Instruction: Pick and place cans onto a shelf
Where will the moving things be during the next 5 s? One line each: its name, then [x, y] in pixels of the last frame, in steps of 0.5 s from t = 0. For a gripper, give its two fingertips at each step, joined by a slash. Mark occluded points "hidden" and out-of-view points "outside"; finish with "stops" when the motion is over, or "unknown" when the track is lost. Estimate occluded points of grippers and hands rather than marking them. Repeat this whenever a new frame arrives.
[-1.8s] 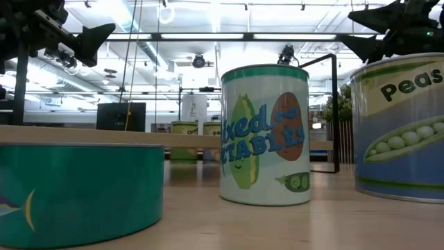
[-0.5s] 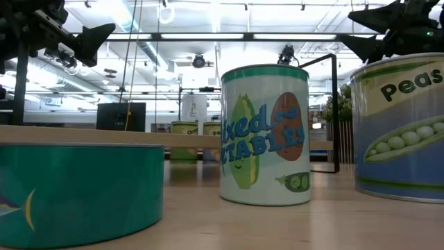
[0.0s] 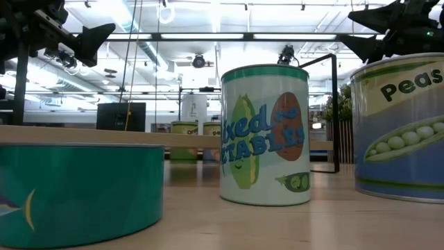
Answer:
robot's left gripper: [115, 28]/outside [115, 28]/outside [115, 28]/outside [120, 27]/outside [125, 44]/[112, 8] [151, 59]/[150, 32] [174, 85]/[178, 67] [182, 98]/[191, 84] [182, 112]/[193, 102] [164, 124]/[174, 120] [171, 138]/[183, 138]
robot's right gripper: [347, 16]/[338, 37] [347, 16]/[338, 37] [347, 16]/[338, 37] [347, 16]/[338, 37] [347, 16]/[338, 37] [347, 16]/[338, 37] [354, 1]/[343, 28] [353, 2]/[340, 30] [327, 9]/[322, 28] [324, 15]/[316, 33] [324, 14]/[316, 32]

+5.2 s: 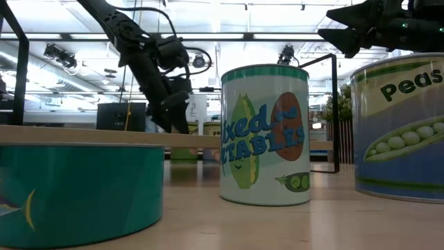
green-labelled can: [184, 142] [184, 142] [182, 140] [202, 81] hidden hidden hidden hidden hidden hidden hidden
robot's left gripper: [176, 136]/[188, 136] [182, 137]/[195, 135] [180, 132]/[190, 130] [205, 79]/[208, 65] [259, 81]/[270, 61] [275, 93]/[284, 83] [275, 102]/[284, 93] [281, 81]/[286, 75] [239, 85]/[238, 82] [213, 95]/[213, 94] [185, 133]/[187, 138]

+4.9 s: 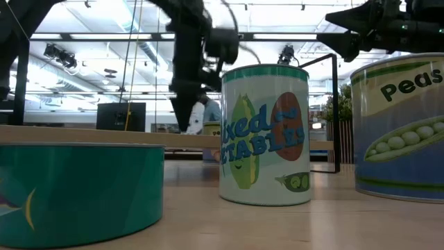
blue and yellow can: [216, 142] [216, 142] [218, 142] [224, 143] [228, 143] [228, 143] [228, 143] [227, 143] [221, 143] [215, 143] [209, 142]
robot's left gripper: [184, 128]/[184, 133] [193, 137]/[199, 135] [197, 135]/[203, 136] [207, 134]/[215, 136] [219, 133]/[226, 136] [197, 129]/[200, 136] [231, 101]/[239, 102] [242, 118]/[252, 120] [232, 125]/[240, 127] [225, 128]/[232, 131] [210, 133]/[216, 134]

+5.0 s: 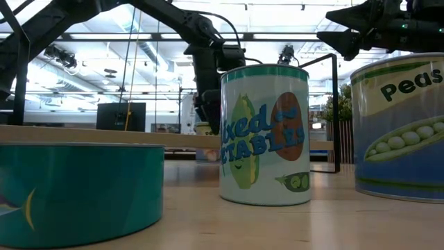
blue and yellow can: [209, 142] [207, 142] [209, 126] [219, 96] [233, 107] hidden hidden hidden hidden hidden hidden
robot's left gripper: [210, 133]/[216, 134] [208, 133]/[215, 134] [209, 116]/[215, 114] [217, 88]/[224, 77] [234, 98]/[244, 90] [237, 110]/[247, 104] [237, 107]/[246, 105] [243, 89]/[253, 83] [208, 81]/[213, 74] [186, 83]/[187, 79] [185, 93]/[190, 87]

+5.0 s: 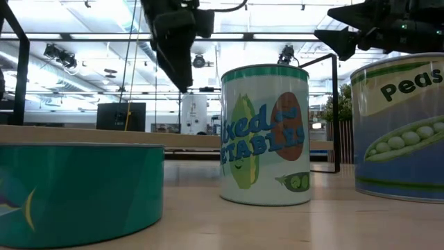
robot's left gripper: [185, 93]/[190, 87] [203, 114]/[208, 111] [221, 119]/[229, 113] [227, 118]/[235, 108] [224, 98]/[230, 81] [221, 74]/[225, 56] [223, 72]/[225, 57] [223, 58]/[221, 35] [222, 62]/[223, 41] [221, 66]/[221, 45] [219, 68]/[220, 47]
robot's right gripper: [325, 13]/[312, 33] [325, 12]/[312, 32] [325, 12]/[312, 32] [325, 11]/[312, 31] [324, 14]/[311, 33] outside/[305, 21] outside/[305, 26] outside/[331, 21] [441, 43]/[373, 66] outside/[400, 100] outside/[385, 114]

